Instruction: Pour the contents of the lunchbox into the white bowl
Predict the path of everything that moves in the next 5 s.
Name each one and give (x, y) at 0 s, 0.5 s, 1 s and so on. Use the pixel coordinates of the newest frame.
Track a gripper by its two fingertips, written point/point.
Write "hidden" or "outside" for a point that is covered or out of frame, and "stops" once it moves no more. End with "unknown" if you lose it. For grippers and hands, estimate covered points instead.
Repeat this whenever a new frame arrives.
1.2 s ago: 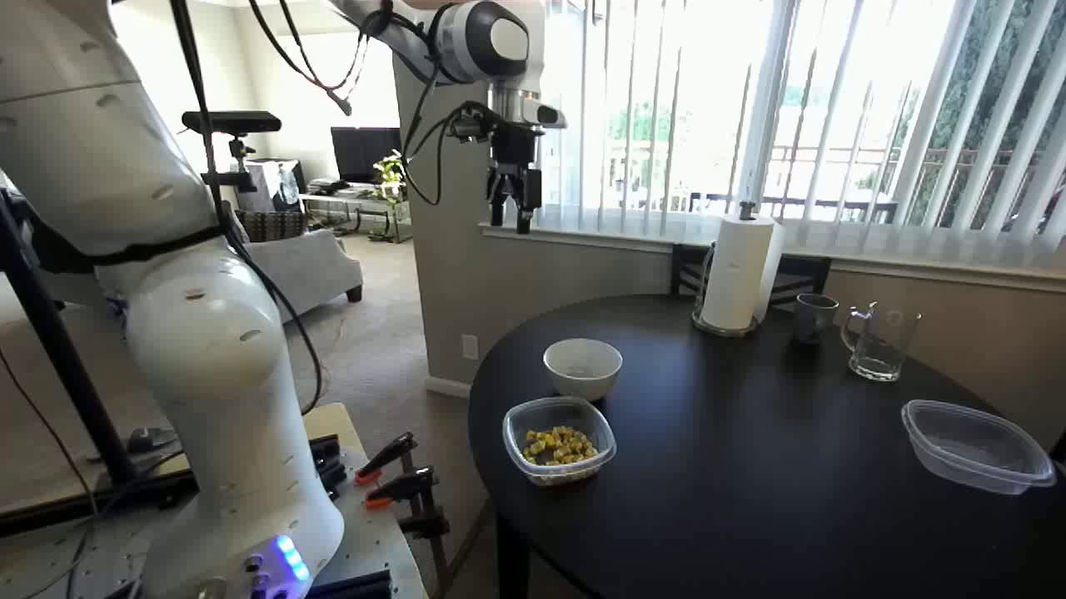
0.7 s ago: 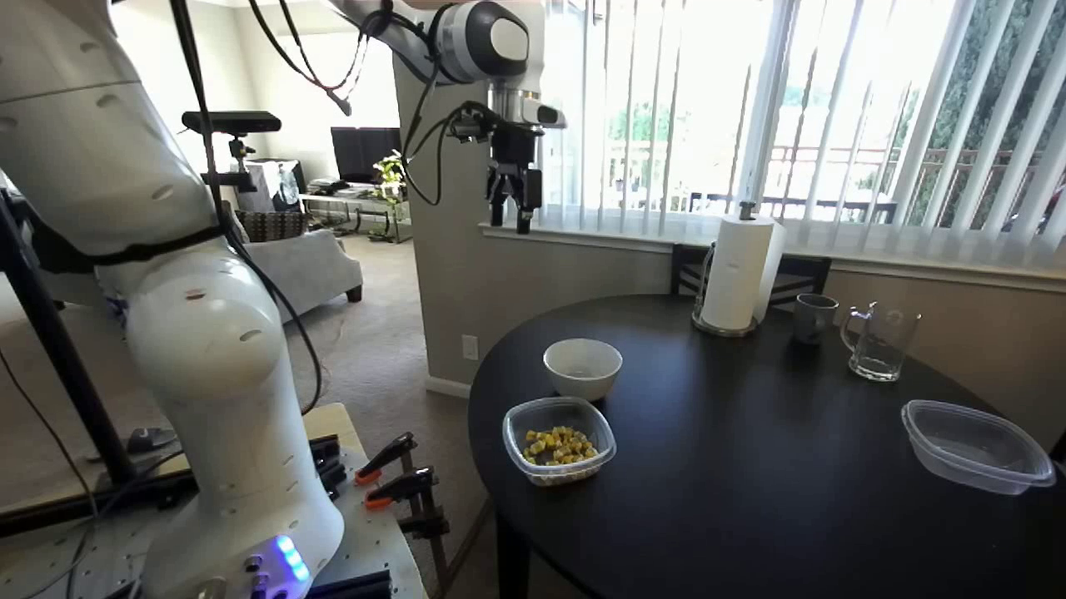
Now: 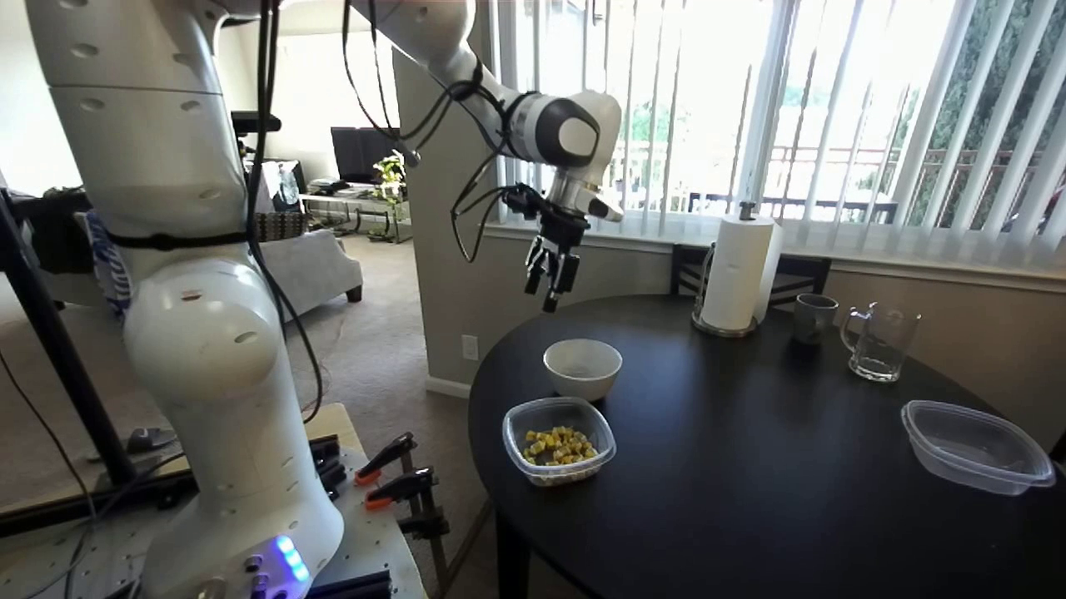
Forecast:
clear plastic lunchbox with yellow food: (558, 441) (558, 441) (558, 441) (558, 441) (558, 441) (558, 441) (558, 441) (558, 441) (569, 444) (590, 444) (601, 416)
gripper: (547, 311)/(530, 295) (552, 336)/(538, 318) (553, 335)/(540, 317) (560, 378)/(546, 356) (567, 398)/(551, 372) (565, 403)/(548, 377) (571, 415)/(554, 390) (579, 421)/(568, 401) (574, 419)/(571, 412) (586, 411)/(585, 407) (612, 380)/(611, 378)

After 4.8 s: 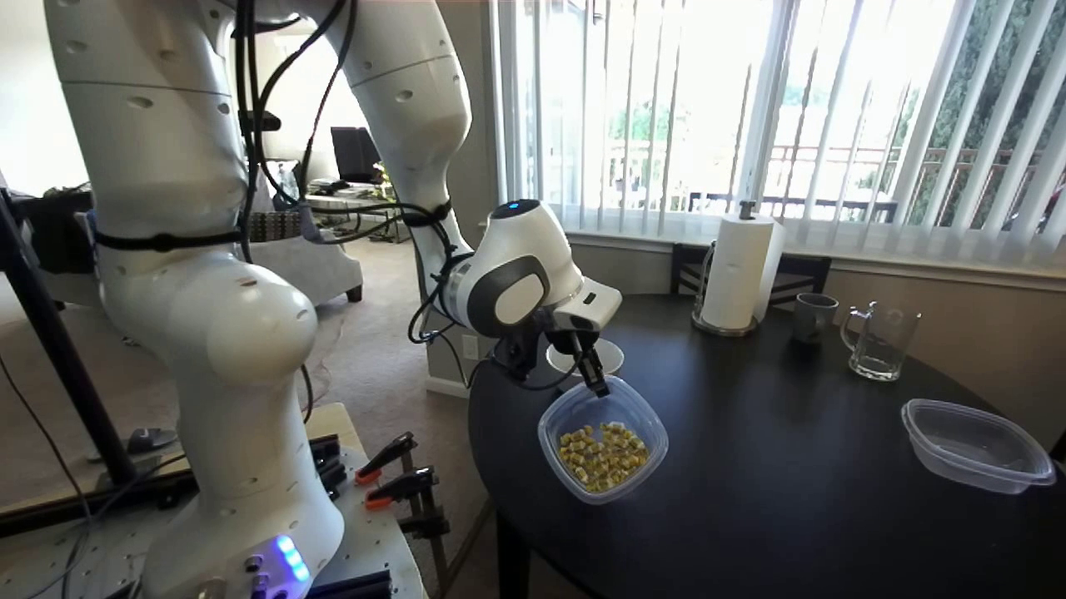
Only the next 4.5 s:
clear plastic lunchbox with yellow food: (603, 439) (598, 382) (593, 324) (552, 275) (557, 286) (566, 291) (565, 286) (570, 285) hidden hidden
gripper: (602, 395)/(601, 393) (609, 361)/(608, 359) (582, 290)/(580, 288) (536, 239)/(534, 237) (542, 248)/(541, 246) (560, 252)/(559, 250) (553, 245)/(552, 243) (574, 249)/(573, 246) (590, 249)/(590, 247) (596, 247)/(595, 245)

